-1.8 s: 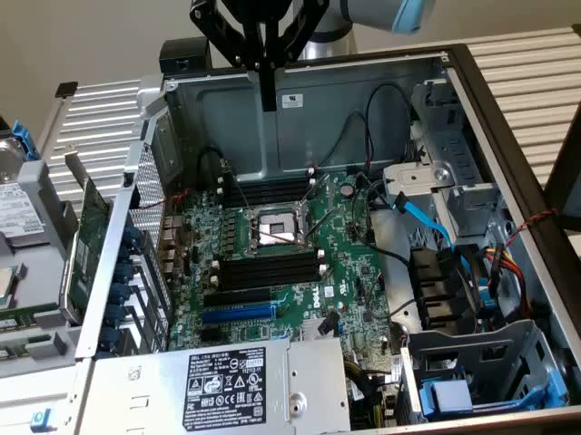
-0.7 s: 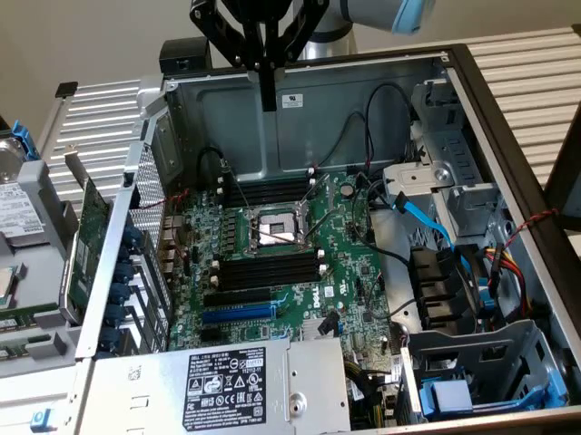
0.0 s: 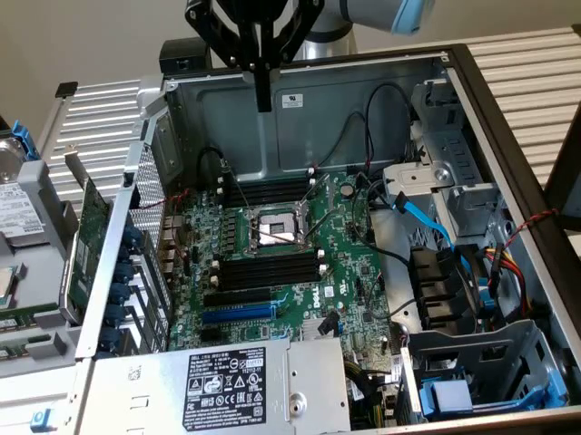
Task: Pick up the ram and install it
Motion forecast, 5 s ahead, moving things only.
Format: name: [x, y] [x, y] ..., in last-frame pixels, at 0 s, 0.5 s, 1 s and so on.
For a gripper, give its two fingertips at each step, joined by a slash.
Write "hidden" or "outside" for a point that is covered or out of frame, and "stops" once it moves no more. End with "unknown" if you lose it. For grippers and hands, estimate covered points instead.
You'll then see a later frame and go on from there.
black two-finger robot gripper: [261, 111]/[269, 111] [241, 115]/[249, 115] [222, 120]/[230, 119] [200, 122]/[207, 121] [177, 125]/[184, 124] [153, 128]/[161, 127] [131, 132]/[139, 131] [109, 137]/[116, 135] [86, 141]/[94, 140] [64, 146]/[72, 145] [41, 152]/[49, 151]

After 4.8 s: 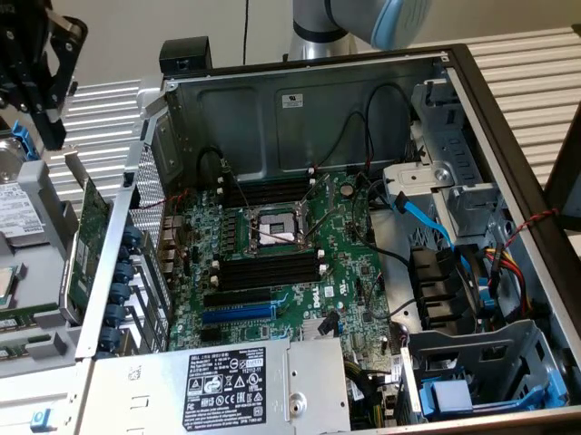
black two-finger robot gripper: [50, 150]/[58, 149] [27, 155]/[35, 154] [6, 159]/[13, 158] outside outside outside outside outside outside outside outside

